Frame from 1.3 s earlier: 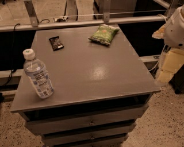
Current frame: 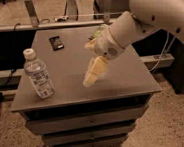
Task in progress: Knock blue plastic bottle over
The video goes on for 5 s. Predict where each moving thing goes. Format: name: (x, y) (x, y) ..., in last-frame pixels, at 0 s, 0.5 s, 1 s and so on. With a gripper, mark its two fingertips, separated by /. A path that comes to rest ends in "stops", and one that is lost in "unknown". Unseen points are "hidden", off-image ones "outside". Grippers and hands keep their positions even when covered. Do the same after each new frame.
clear plastic bottle with blue label: (39, 75) (38, 76) (37, 77) (35, 77) (34, 76) (51, 61) (72, 50) (92, 48) (95, 55) (91, 60) (87, 61)
robot gripper with yellow fingers: (86, 85)/(85, 46) (53, 88)/(55, 53) (19, 91)/(25, 59) (18, 88)/(24, 63) (16, 84)/(22, 67) (38, 72)/(40, 55) (64, 62)/(63, 46) (87, 60)/(82, 43) (90, 67)/(86, 51) (85, 71)/(81, 55) (81, 73)/(78, 57)

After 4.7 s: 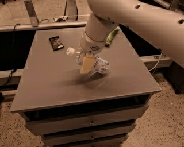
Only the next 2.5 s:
clear plastic bottle with blue label: (89, 61) (86, 61) (85, 65) (86, 70) (95, 75) (98, 79)
robot gripper with yellow fingers: (83, 73)/(80, 56) (80, 74)/(77, 57) (80, 76)/(74, 50) (83, 80)/(75, 42) (84, 80)/(77, 42) (102, 75)/(96, 40)

